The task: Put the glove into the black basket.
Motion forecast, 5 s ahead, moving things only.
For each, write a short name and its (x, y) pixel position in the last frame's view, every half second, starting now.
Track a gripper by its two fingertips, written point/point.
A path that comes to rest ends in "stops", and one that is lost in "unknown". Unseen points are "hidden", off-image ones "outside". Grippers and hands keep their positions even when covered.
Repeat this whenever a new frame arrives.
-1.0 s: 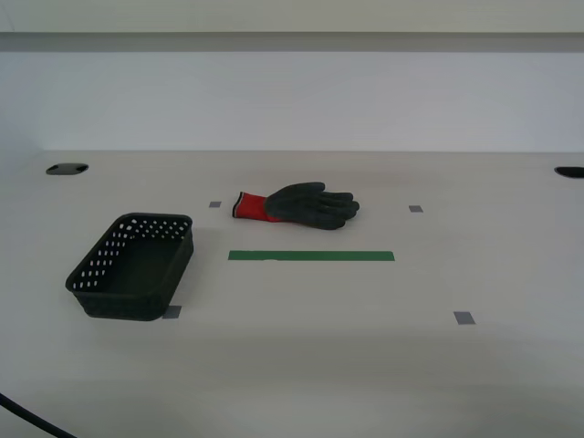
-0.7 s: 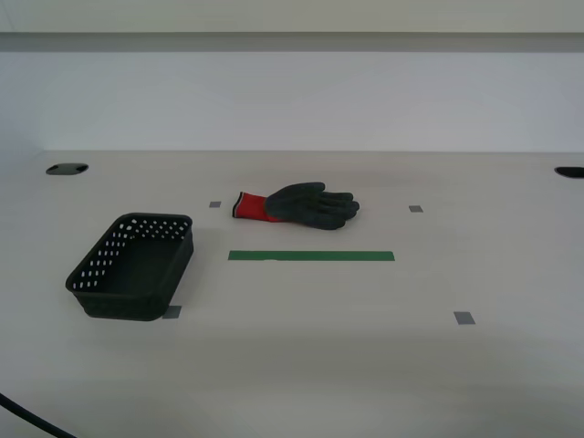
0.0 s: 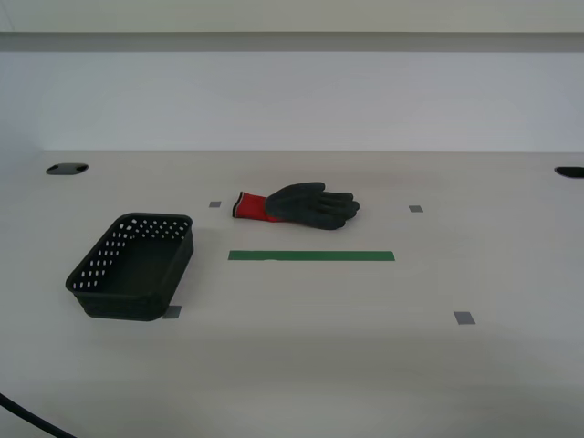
robot's left gripper: outside outside outside outside (147, 12)/(147, 12) (297, 102)/(297, 102) (300, 180)/(303, 180) (282, 198)/(301, 204) (277, 207)/(291, 212) (299, 205)/(316, 208) (299, 204)/(316, 209)

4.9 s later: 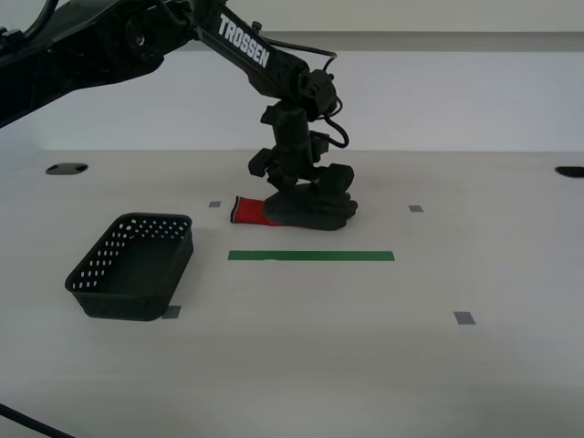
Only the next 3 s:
black and red work glove: (297, 210) (297, 212) (310, 193) (307, 137) (271, 81) (138, 107) (117, 223)
robot's left gripper: (299, 204)/(315, 209) (294, 220)/(310, 224) (308, 196)/(308, 196) (305, 121)/(305, 121) (268, 45)/(268, 45) (113, 73)/(113, 73) (125, 227)/(125, 227)

